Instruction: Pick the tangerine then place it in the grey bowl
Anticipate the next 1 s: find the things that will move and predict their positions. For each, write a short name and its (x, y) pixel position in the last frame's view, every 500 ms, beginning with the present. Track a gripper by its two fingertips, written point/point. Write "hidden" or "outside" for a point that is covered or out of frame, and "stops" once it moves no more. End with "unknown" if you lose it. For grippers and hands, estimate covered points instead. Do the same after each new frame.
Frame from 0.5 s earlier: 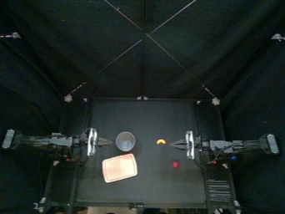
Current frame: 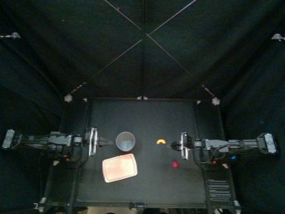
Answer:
right gripper: (167, 146)/(167, 147) (167, 137)/(165, 146) (159, 137)/(160, 148)

